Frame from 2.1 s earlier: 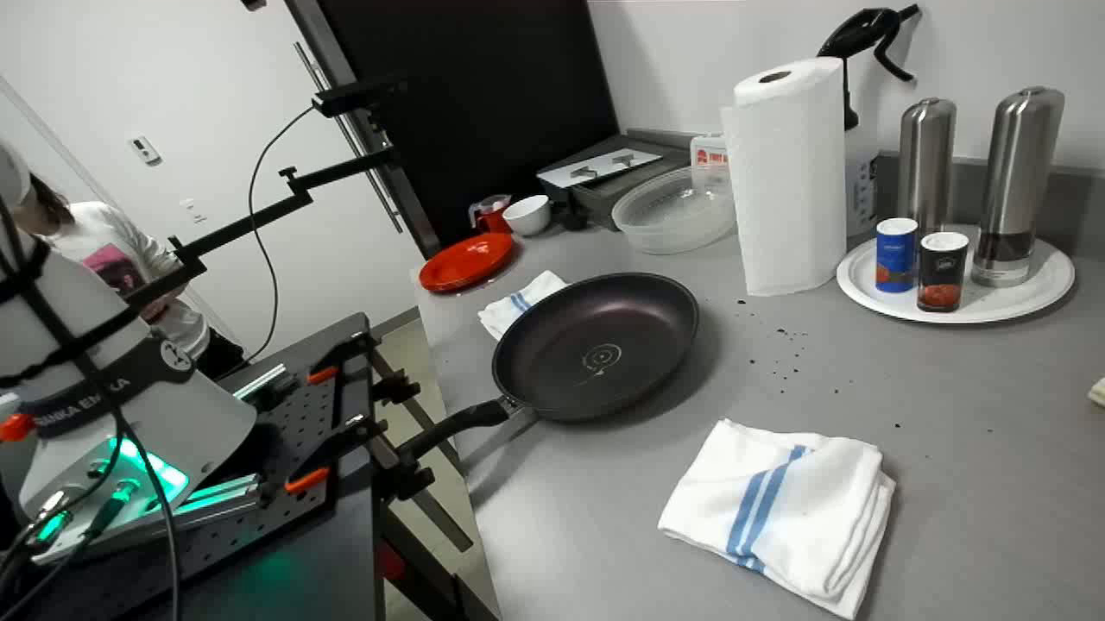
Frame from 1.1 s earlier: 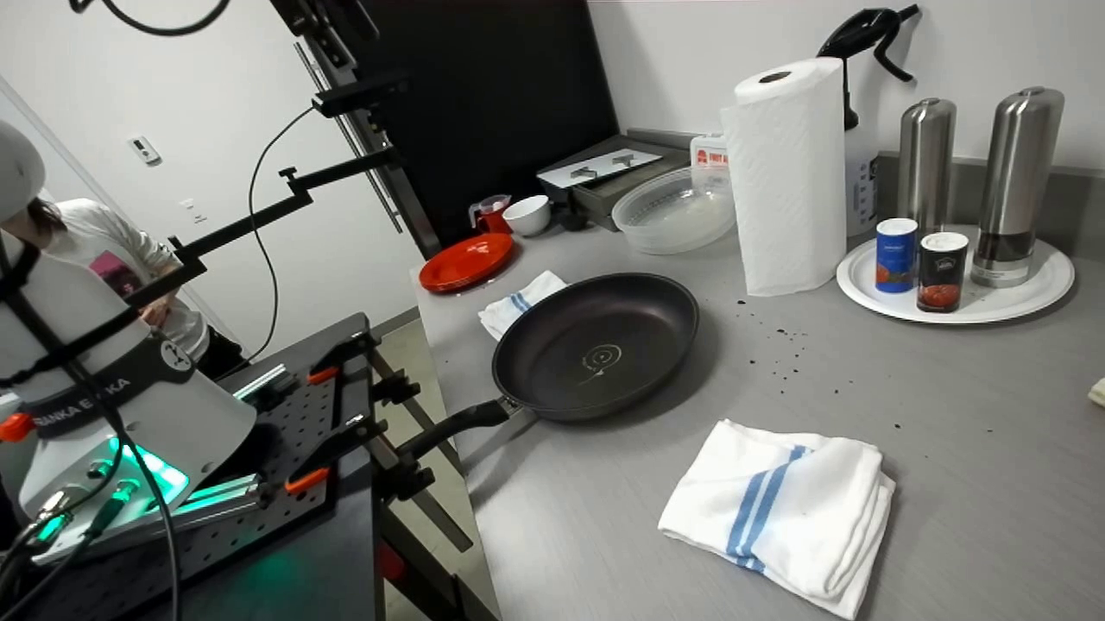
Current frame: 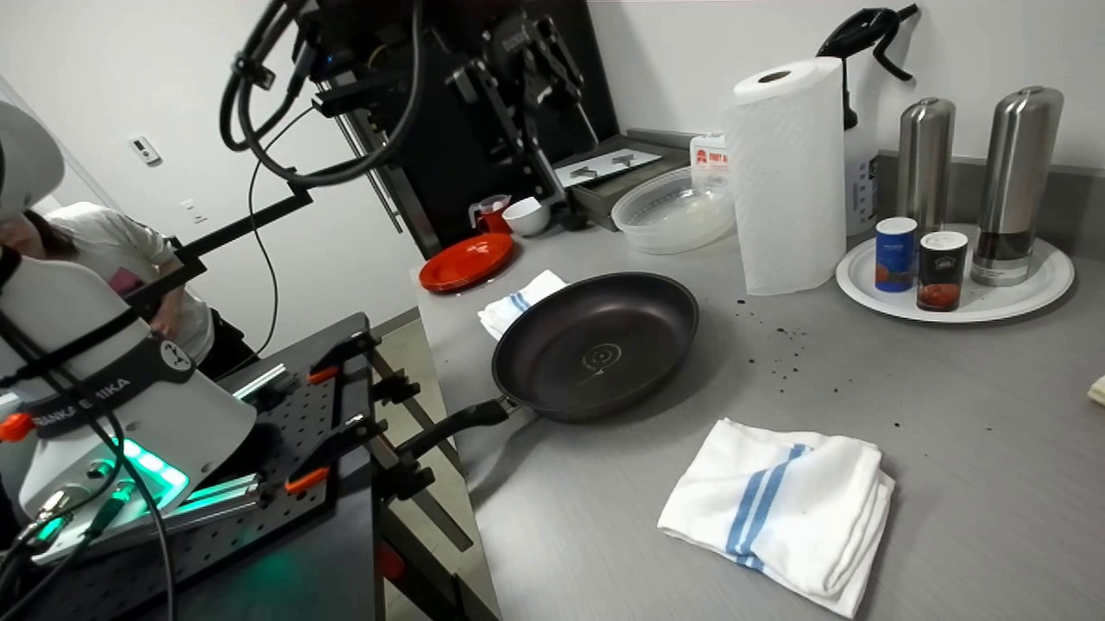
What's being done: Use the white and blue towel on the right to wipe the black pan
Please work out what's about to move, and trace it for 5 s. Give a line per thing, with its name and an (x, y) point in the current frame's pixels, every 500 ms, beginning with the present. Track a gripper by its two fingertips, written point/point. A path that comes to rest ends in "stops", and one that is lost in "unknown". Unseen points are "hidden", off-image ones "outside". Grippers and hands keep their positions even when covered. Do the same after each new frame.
white towel with blue stripes: (782, 511) (782, 511) (782, 511) (782, 511) (782, 511) (782, 511) (782, 511) (786, 506) (790, 502) (793, 493) (797, 466)
gripper: (560, 199)/(591, 153) (632, 287)/(663, 230) (669, 328)/(700, 267) (672, 324)/(701, 263) (650, 358)/(682, 301) (702, 431)/(720, 368) (743, 493)/(740, 421) (765, 521)/(756, 448) (777, 512)/(770, 470) (783, 497)/(781, 485) (788, 497)/(786, 485)

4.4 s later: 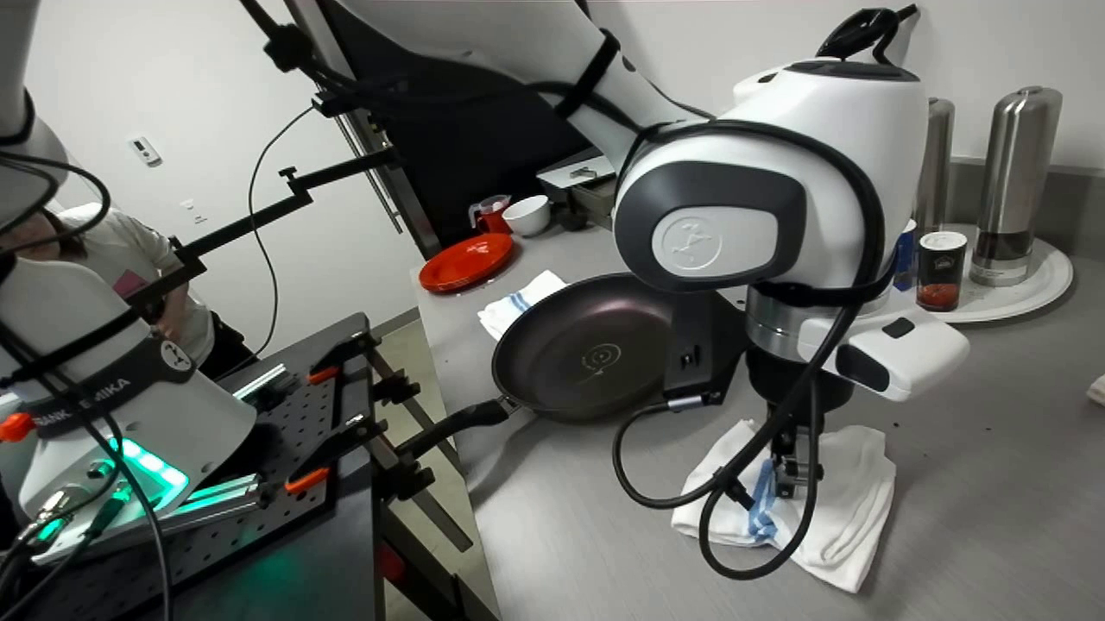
white towel with blue stripes: (793, 499) (796, 471) (800, 444) (764, 371) (699, 324) (665, 331) (645, 354) (641, 363) (639, 370) (633, 371) (618, 355)
gripper: (782, 497)/(780, 484) (786, 498)/(784, 486) (795, 458)/(793, 448) (756, 363)/(754, 356) (686, 314)/(687, 309) (641, 321)/(644, 316) (639, 355)/(645, 351) (639, 366)/(645, 362) (643, 380)/(650, 376) (635, 382)/(643, 378) (617, 353)/(624, 350)

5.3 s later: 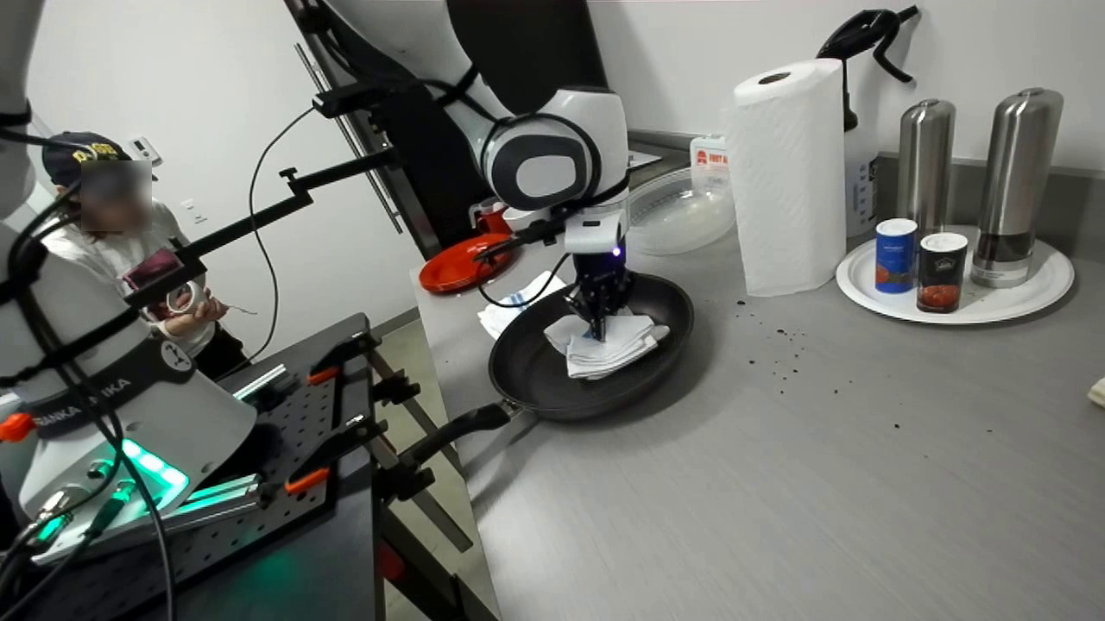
white towel with blue stripes: (606, 342) (585, 331) (562, 320) (572, 318) (620, 290) (649, 332) (675, 385) (677, 444) (699, 473) (713, 497) (715, 500)
gripper: (602, 338)/(608, 335) (583, 329)/(590, 326) (559, 323)/(566, 320) (567, 320)/(574, 317) (611, 280)/(618, 276) (638, 277)/(647, 272) (662, 368)/(673, 361) (663, 426)/(671, 417) (686, 458)/(689, 449) (707, 489)/(704, 469) (728, 456)/(718, 409)

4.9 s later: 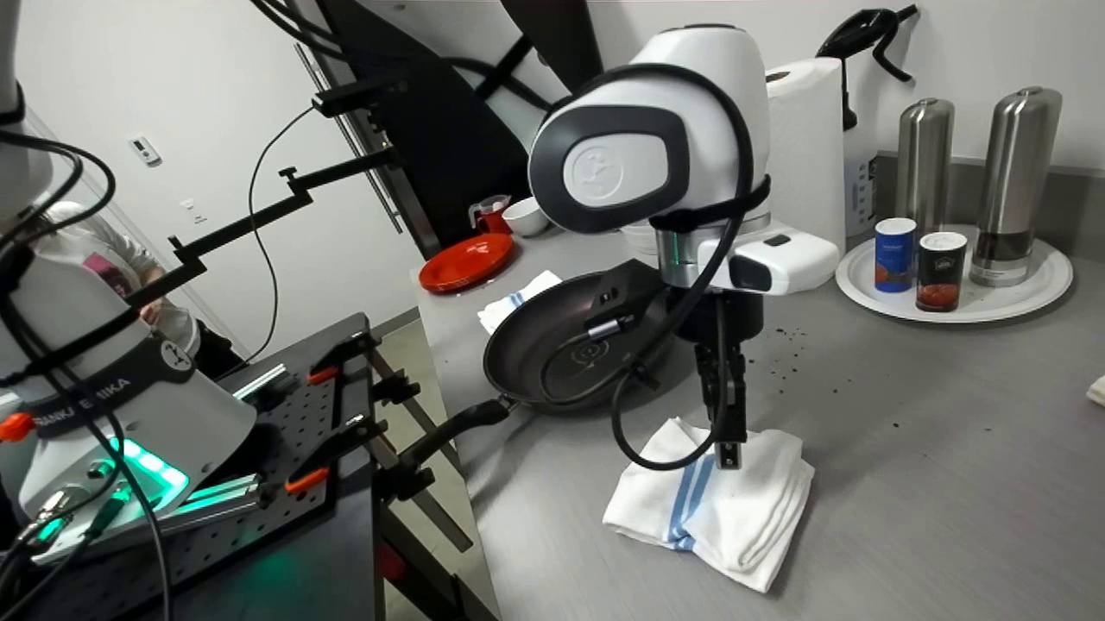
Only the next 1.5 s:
gripper: (730, 466)/(720, 421) (631, 363)/(631, 317) (533, 321)/(543, 281) (522, 307)/(537, 270)

